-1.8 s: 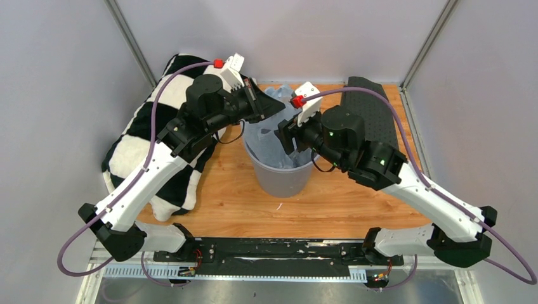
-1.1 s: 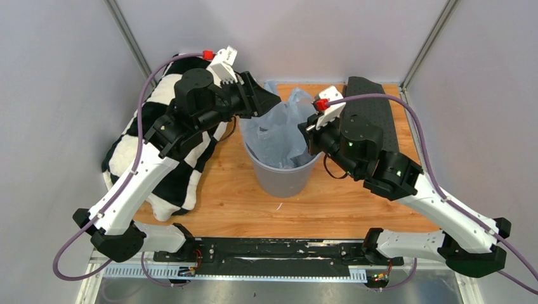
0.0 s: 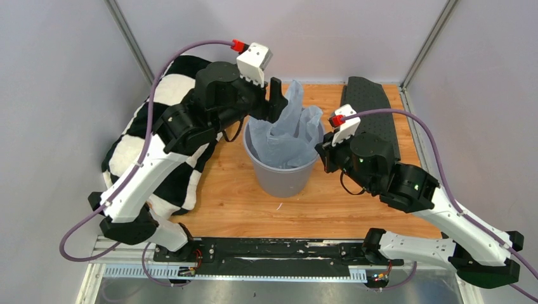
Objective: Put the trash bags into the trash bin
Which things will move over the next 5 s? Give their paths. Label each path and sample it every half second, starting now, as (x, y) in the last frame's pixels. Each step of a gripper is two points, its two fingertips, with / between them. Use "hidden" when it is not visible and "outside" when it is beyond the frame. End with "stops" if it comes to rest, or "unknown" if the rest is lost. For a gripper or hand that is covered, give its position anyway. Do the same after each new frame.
translucent blue trash bag: (284, 132) (286, 134) (287, 134) (284, 133) (282, 133) (281, 133) (277, 133) (270, 137) (269, 140) (272, 141) (279, 140)
robot's left gripper: (267, 91)/(288, 101) (289, 96)/(295, 98) (252, 96)/(252, 96) (271, 113)/(271, 113) (274, 106)/(274, 106) (258, 104)/(258, 104) (245, 121)/(245, 121) (236, 138)/(236, 138) (237, 140)/(237, 140) (237, 138)/(237, 138) (234, 135)/(234, 135)
robot's right gripper: (315, 145)/(315, 145) (322, 146)/(322, 146) (343, 149)/(343, 149) (318, 157)/(334, 145) (268, 157)/(281, 138) (270, 148)/(270, 148) (268, 168)/(268, 168) (265, 185)/(271, 172) (277, 116)/(302, 102) (289, 98)/(294, 96) (328, 108)/(328, 108)

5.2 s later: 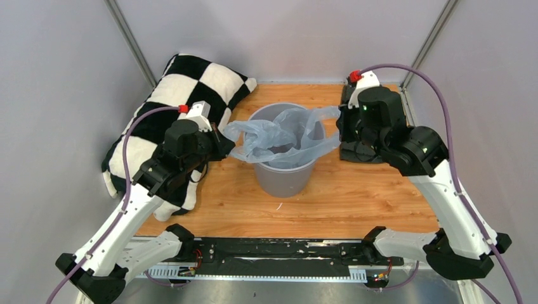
robot's left gripper: (234, 143)/(234, 143) (236, 158)/(236, 158) (236, 158)/(236, 158) (237, 146)/(237, 146) (237, 146)/(237, 146) (237, 147)/(237, 147) (236, 148)/(236, 148) (236, 148)/(236, 148) (236, 138)/(236, 138) (237, 139)/(237, 139) (241, 153)/(241, 153)
robot's right gripper: (337, 122)/(337, 122) (340, 159)/(340, 159) (340, 160)/(340, 160) (330, 162)/(348, 158) (334, 152)/(355, 144) (336, 127)/(358, 117) (302, 121)/(312, 113) (304, 113)/(304, 113) (310, 92)/(310, 92) (306, 95)/(306, 95) (309, 99)/(312, 98)

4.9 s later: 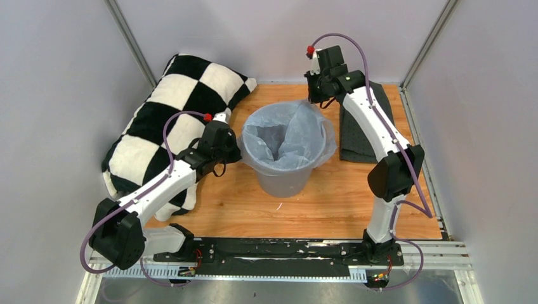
robot's left gripper: (241, 153)/(241, 153) (241, 153)/(241, 153) (241, 153)/(241, 153) (241, 152)/(241, 152) (241, 153)/(241, 153) (241, 152)/(241, 152) (242, 152)/(242, 152) (243, 154)/(243, 154) (247, 163)/(247, 163) (249, 175)/(249, 175) (248, 179)/(248, 179)
robot's right gripper: (310, 99)/(310, 99) (319, 95)/(337, 92) (316, 115)/(329, 111) (321, 115)/(321, 115) (315, 116)/(329, 112) (316, 122)/(322, 119) (323, 118)/(323, 118) (323, 125)/(323, 125) (321, 137)/(321, 137) (322, 141)/(322, 141) (319, 143)/(331, 143)

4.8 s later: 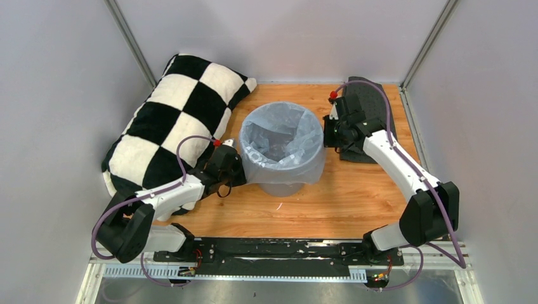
robot's left gripper: (248, 179)/(248, 179) (248, 178)/(248, 178) (248, 179)/(248, 179) (247, 178)/(247, 178) (247, 178)/(247, 178) (247, 178)/(247, 178) (244, 178)/(244, 178) (242, 176)/(242, 176) (235, 178)/(242, 177) (232, 177)/(241, 176) (238, 171)/(243, 170)
robot's right gripper: (322, 144)/(323, 144) (333, 146)/(348, 147) (323, 166)/(336, 171) (318, 156)/(327, 163) (321, 165)/(321, 165) (327, 172)/(327, 172) (342, 167)/(342, 167) (340, 165)/(348, 168) (341, 154)/(354, 158) (327, 139)/(343, 137) (282, 131)/(298, 124)

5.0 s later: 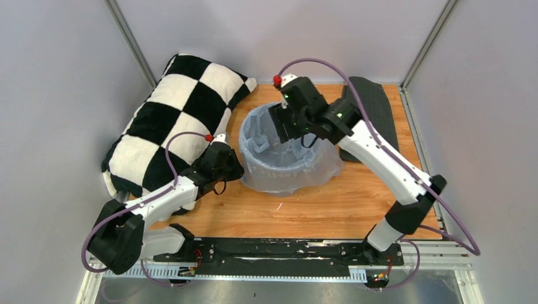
translucent blue trash bag: (288, 149) (288, 149) (287, 148) (284, 145) (283, 144) (283, 142) (283, 140) (284, 138) (285, 136) stops
robot's right gripper: (279, 133)/(296, 125) (278, 151)/(301, 141) (278, 157)/(301, 149) (278, 163)/(300, 154) (278, 166)/(299, 156) (278, 166)/(300, 157) (278, 167)/(299, 158) (279, 170)/(299, 162) (279, 174)/(299, 165) (279, 175)/(299, 166) (279, 179)/(299, 170)

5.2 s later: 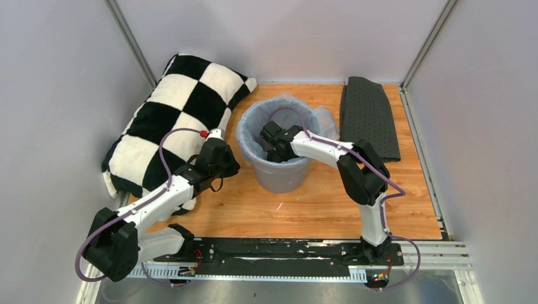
robot's left gripper: (235, 166)/(238, 165) (235, 166)/(239, 165) (232, 156)/(236, 155) (229, 140)/(239, 138) (240, 140)/(247, 139) stops
robot's right gripper: (280, 178)/(300, 170) (279, 172)/(300, 163) (281, 173)/(301, 165) (281, 178)/(300, 170) (281, 179)/(300, 171) (279, 176)/(299, 168) (277, 173)/(297, 164) (278, 168)/(297, 160) (273, 158)/(293, 150) (281, 140)/(304, 133) (346, 146)/(363, 150)

